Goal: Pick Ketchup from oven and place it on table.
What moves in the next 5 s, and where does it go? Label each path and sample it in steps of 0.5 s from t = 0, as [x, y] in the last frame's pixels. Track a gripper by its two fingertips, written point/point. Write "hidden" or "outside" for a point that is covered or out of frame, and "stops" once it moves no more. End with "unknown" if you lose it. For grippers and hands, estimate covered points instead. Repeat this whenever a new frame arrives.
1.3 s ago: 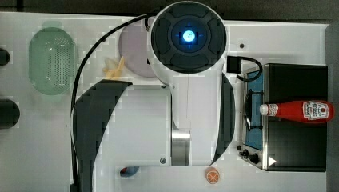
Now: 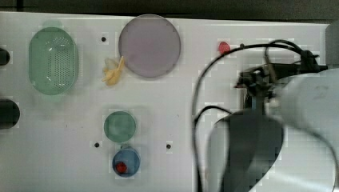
red ketchup bottle: hidden [299, 111] [299, 111] [299, 111] [299, 111] [300, 110] [291, 94] hidden hidden hidden hidden
gripper: [262, 120]/[248, 86] [305, 119]/[300, 87] [320, 130]/[321, 101] [315, 124]/[315, 98] [309, 122]/[309, 97] [310, 121]/[310, 102] [303, 114]/[302, 91] [261, 74]/[254, 48] [190, 77]/[176, 57] [177, 96]/[163, 81] [183, 111]/[172, 96]

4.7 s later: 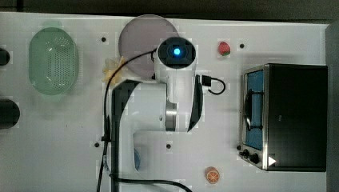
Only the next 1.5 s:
gripper: [179, 105]/[166, 91] [190, 109]/[179, 95] [187, 125]/[174, 109] [181, 106]/[165, 86]

